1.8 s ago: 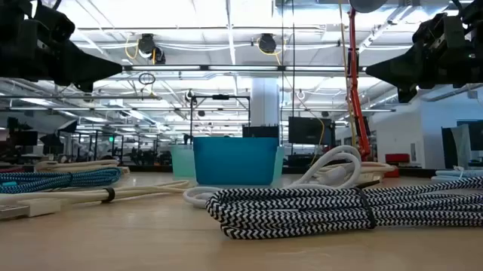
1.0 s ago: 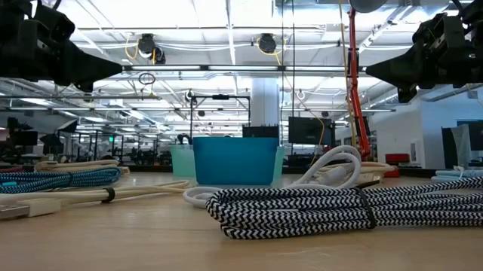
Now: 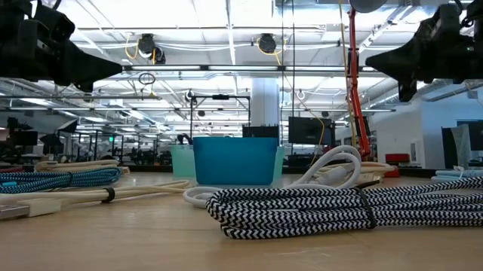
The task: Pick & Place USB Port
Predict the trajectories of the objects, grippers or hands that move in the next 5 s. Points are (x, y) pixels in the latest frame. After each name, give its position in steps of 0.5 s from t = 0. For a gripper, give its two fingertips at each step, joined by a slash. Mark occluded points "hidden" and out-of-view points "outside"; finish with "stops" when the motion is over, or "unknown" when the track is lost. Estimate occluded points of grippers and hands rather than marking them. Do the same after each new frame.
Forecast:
robot's left gripper: (122, 68)/(121, 67) (122, 68)/(121, 67) (124, 69)/(123, 68) (91, 8)/(90, 5) outside outside (76, 71)/(83, 60) outside outside outside outside
robot's right gripper: (365, 65)/(365, 65) (372, 48)/(372, 48) (373, 49)/(373, 49) (378, 53)/(378, 53) outside/(368, 1) outside/(314, 12) (299, 20)/(305, 45) (300, 19)/(305, 44) (298, 19)/(304, 44) (301, 13)/(303, 39) outside/(303, 25)

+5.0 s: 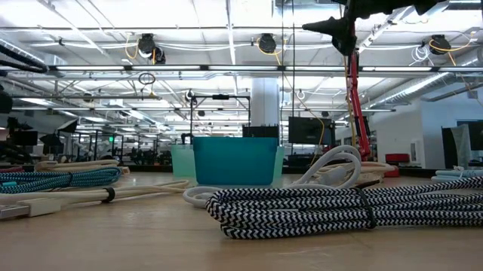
teal braided USB cable: hidden hidden hidden hidden (223, 102) (219, 119) (214, 128) (218, 140) hidden hidden hidden
robot's left gripper: outside outside outside (167, 82)/(169, 81) (243, 117)/(244, 116) (226, 123)/(228, 123) (221, 126)/(223, 126) (228, 151)/(230, 150) (225, 151)/(231, 148) (233, 120)/(245, 112) (195, 43)/(204, 35)
robot's right gripper: outside/(303, 25) outside/(305, 14) outside/(305, 11) outside/(305, 12) outside/(306, 17) outside/(307, 20) outside/(307, 20) outside/(307, 20) outside/(308, 21) outside/(308, 22) outside/(313, 25)

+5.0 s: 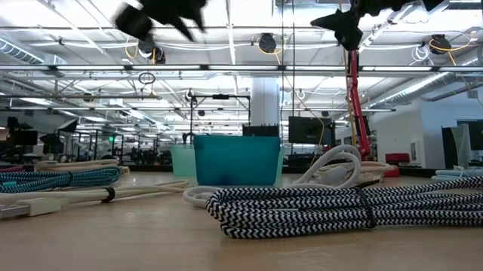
teal braided USB cable: (59, 181) (59, 181) (59, 181) (60, 181) (93, 157) (154, 121) (224, 107) (222, 114) (220, 119) hidden hidden
robot's left gripper: (195, 43)/(204, 35) (47, 87)/(65, 85) (47, 157)/(84, 154) (68, 166)/(95, 164) (49, 198)/(66, 199) (189, 112)/(192, 110) (228, 114)/(230, 113) (210, 124)/(213, 123) (223, 128)/(225, 127) (224, 144)/(227, 143) (223, 145)/(225, 144)
robot's right gripper: outside/(313, 25) outside/(316, 30) (321, 3)/(316, 33) (321, 4)/(316, 34) (321, 3)/(316, 34) (321, 3)/(316, 33) (318, 7)/(315, 36) stops

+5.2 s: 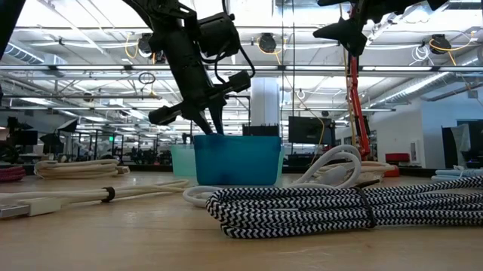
light blue USB cable: (462, 178) (462, 178) (462, 178) (462, 178) (462, 178) (462, 178) (462, 178) (462, 178) (461, 177) (456, 175) (424, 152)
robot's left gripper: (222, 145)/(225, 144) (218, 147)/(229, 142) (245, 112)/(256, 104) (224, 52)/(232, 45) (185, 60)/(189, 57) (193, 58)/(197, 55) (193, 57)/(196, 54) (192, 57)/(196, 54) (193, 57)/(196, 54) (195, 57)/(198, 54) (199, 57)/(202, 53)
robot's right gripper: (319, 7)/(315, 35) (319, 7)/(315, 35) (319, 7)/(315, 35) (310, 26)/(314, 49) (391, 113)/(411, 119) (440, 118)/(431, 122) (457, 156)/(439, 151) (457, 160)/(439, 154) (455, 183)/(441, 173) (480, 188)/(477, 184) (452, 141)/(452, 141)

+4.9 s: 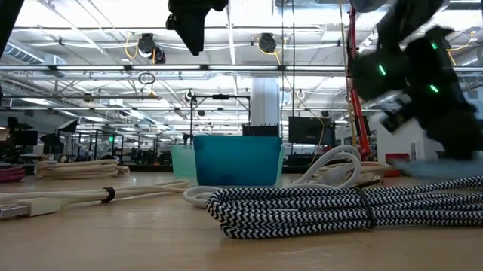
light blue USB cable: (445, 169) (341, 84) (282, 98) (260, 78) (256, 76) (257, 78) (244, 71) (240, 67) (229, 66) (226, 70) (229, 38)
robot's left gripper: (199, 56)/(202, 53) (196, 60)/(202, 57) (159, 49)/(161, 48) (185, 63)/(186, 58) (234, 49)/(240, 28) (230, 59)/(239, 41) (227, 65)/(237, 49) (235, 68)/(238, 61) (213, 55)/(214, 53) (222, 81)/(222, 78) (223, 37)/(223, 34)
robot's right gripper: (465, 158)/(465, 157) (347, 98)/(348, 98) (292, 104)/(294, 104) (272, 87)/(273, 88) (267, 85)/(269, 85) (270, 86)/(271, 87) (258, 79)/(259, 80) (256, 77)/(257, 78) (252, 43)/(258, 52) (260, 22)/(266, 32) (266, 53)/(273, 62)

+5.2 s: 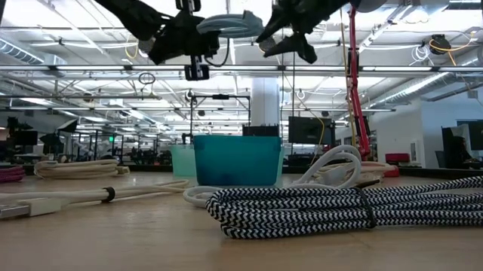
light blue USB cable: (230, 26) (224, 23) (211, 11) (219, 13) (227, 16) (232, 26) (243, 48) (246, 56) (245, 58) (243, 57) (241, 55)
robot's left gripper: (217, 28)/(217, 25) (212, 30)/(212, 27) (219, 29)/(219, 27) (225, 31)/(225, 30) (226, 28)/(225, 27) (212, 23)/(212, 15) (178, 57)/(183, 53) (209, 48)/(223, 42) (227, 56)/(242, 53) (220, 66)/(236, 64) (228, 67)/(234, 65)
robot's right gripper: (257, 42)/(264, 55) (252, 27)/(258, 42) outside/(242, 1) outside (240, 5)/(244, 17) (246, 24)/(247, 28) (253, 39)/(255, 41) (256, 45)/(257, 47) (254, 45)/(256, 47) (251, 40)/(253, 42) (250, 37)/(252, 40)

